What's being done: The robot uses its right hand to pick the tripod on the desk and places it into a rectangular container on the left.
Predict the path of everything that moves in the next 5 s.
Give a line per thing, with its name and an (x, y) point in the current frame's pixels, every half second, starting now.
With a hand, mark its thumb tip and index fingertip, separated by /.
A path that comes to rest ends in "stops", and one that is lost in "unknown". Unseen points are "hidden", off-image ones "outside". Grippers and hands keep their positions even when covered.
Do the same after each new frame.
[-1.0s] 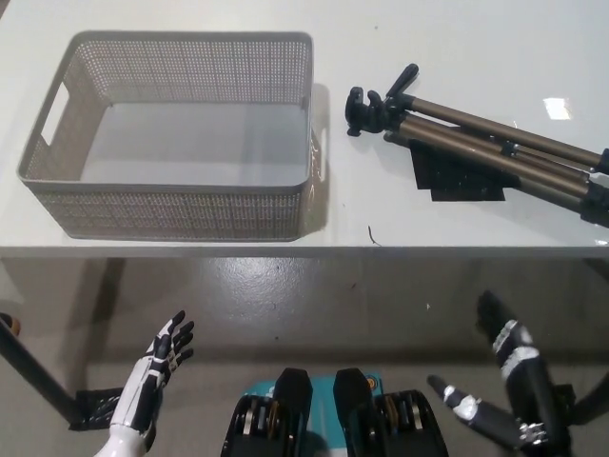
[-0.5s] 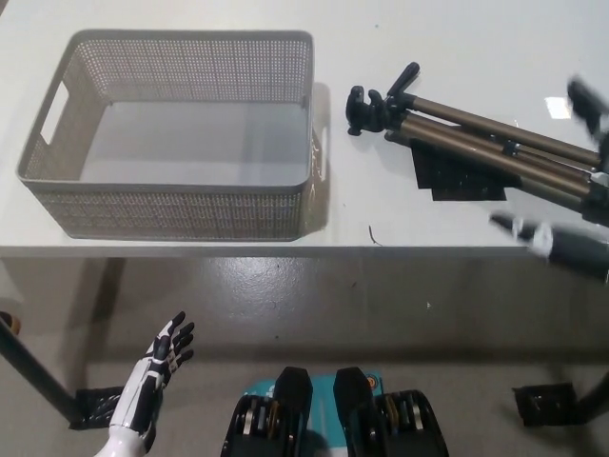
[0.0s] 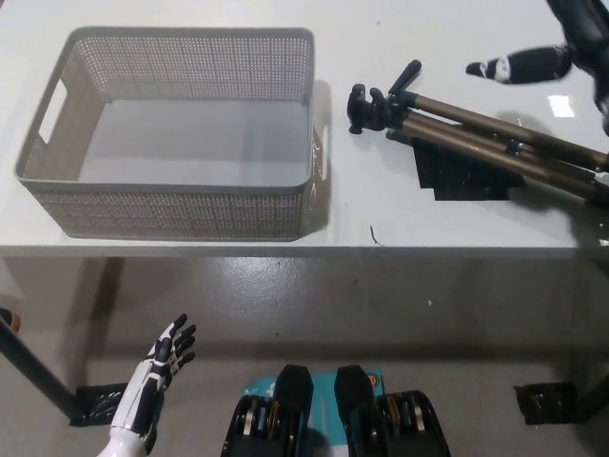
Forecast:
bronze and black folded tripod: (509, 154) (509, 154) (509, 154) (514, 154) (527, 150) (554, 44) hidden (377, 25) (313, 71) (273, 97) (213, 129)
left white robot hand: (167, 338)/(185, 315) (169, 341)/(187, 317) (181, 347)/(198, 323) (184, 349)/(202, 325) (185, 350)/(202, 326) (185, 351)/(203, 327) (186, 357)/(203, 333) (189, 364)/(204, 342) (195, 371)/(209, 349) (205, 376)/(218, 355) (211, 378)/(225, 356)
right black robot hand: (467, 70)/(538, 0) (475, 119)/(479, 33) (465, 166)/(472, 88) (470, 171)/(479, 112) (477, 166)/(492, 111) (495, 55)/(516, 22) outside (329, 33)/(318, 3) (269, 93)/(238, 28) (230, 127)/(183, 78) (171, 144)/(98, 77)

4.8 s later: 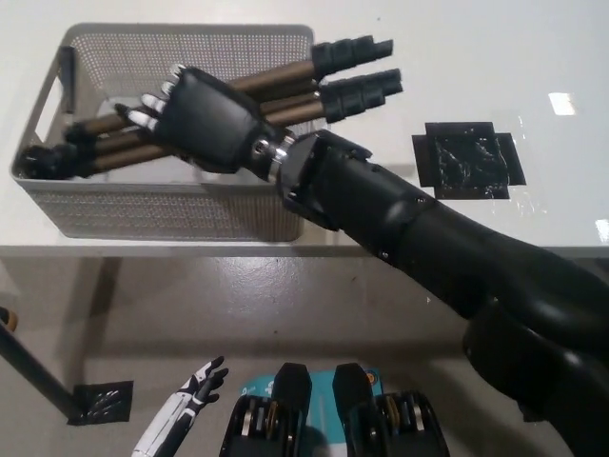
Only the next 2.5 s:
bronze and black folded tripod: (213, 117) (212, 148) stops
right black robot hand: (177, 152)/(116, 109) (162, 131)/(71, 30) outside outside (491, 227)/(557, 137) (438, 431)/(493, 344)

